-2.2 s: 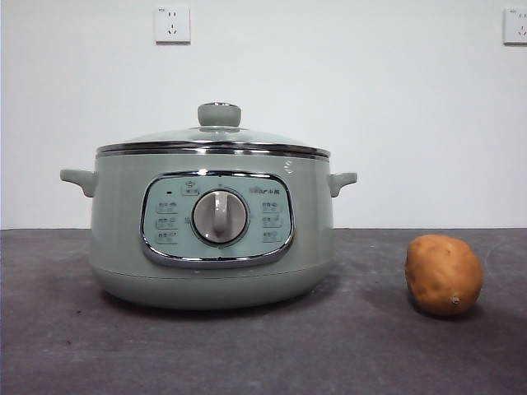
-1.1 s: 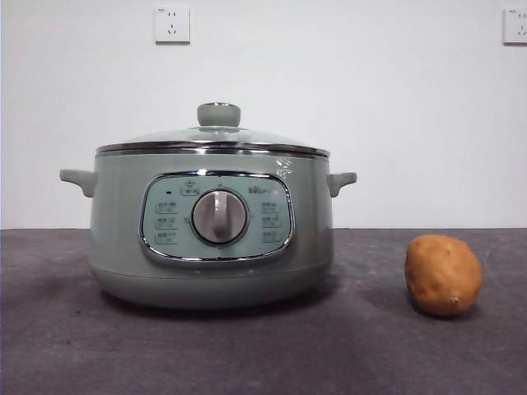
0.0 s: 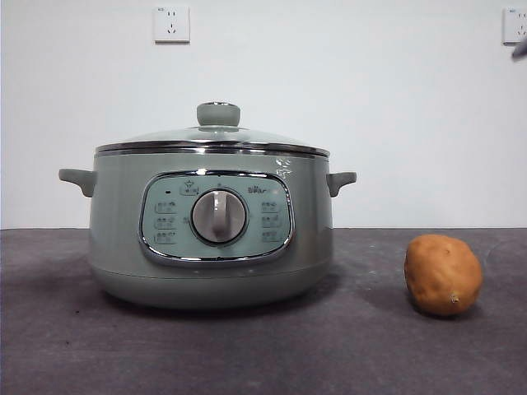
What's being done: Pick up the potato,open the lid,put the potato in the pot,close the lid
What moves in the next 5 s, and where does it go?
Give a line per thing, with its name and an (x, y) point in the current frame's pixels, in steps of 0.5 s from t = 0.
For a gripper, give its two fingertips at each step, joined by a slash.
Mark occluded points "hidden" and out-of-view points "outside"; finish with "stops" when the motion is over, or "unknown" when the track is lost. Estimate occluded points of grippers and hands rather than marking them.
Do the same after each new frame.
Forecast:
potato: (443, 275) (443, 275) (445, 250) (483, 147) (514, 94) (519, 92) (519, 92) (511, 86) (476, 63) (347, 35) (232, 93)
glass pot lid: (213, 135) (213, 135) (213, 135) (213, 135) (213, 135) (213, 135) (213, 135) (215, 134) (202, 100) (161, 1) hidden
left gripper: outside outside outside (117, 21)/(144, 0) (173, 73)/(208, 55) (200, 112)/(240, 99) (201, 121)/(242, 110) (203, 120)/(242, 112) (204, 118)/(240, 112) outside outside
right gripper: outside (394, 202)/(492, 215) (400, 250)/(483, 251) (447, 152)/(511, 148) (481, 98)/(525, 94) (487, 95)/(525, 92) (487, 95)/(525, 92) (478, 89)/(525, 86) (441, 63)/(501, 66) (314, 26)/(377, 45) (205, 125)/(260, 134)

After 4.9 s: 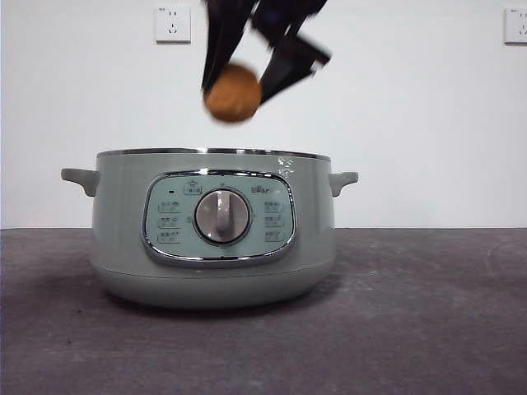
glass pot lid: hidden hidden hidden (157, 14) (200, 106) (216, 122) (215, 128) (216, 135) stops
left gripper: outside outside outside outside (197, 83)/(235, 85) (208, 97)/(246, 96) (206, 106)/(244, 105) (205, 119)/(241, 115) (204, 119)/(240, 115) outside outside
right gripper: (205, 91)/(259, 103) (206, 193)/(263, 199) (203, 170)/(270, 180) outside outside outside outside outside outside outside outside

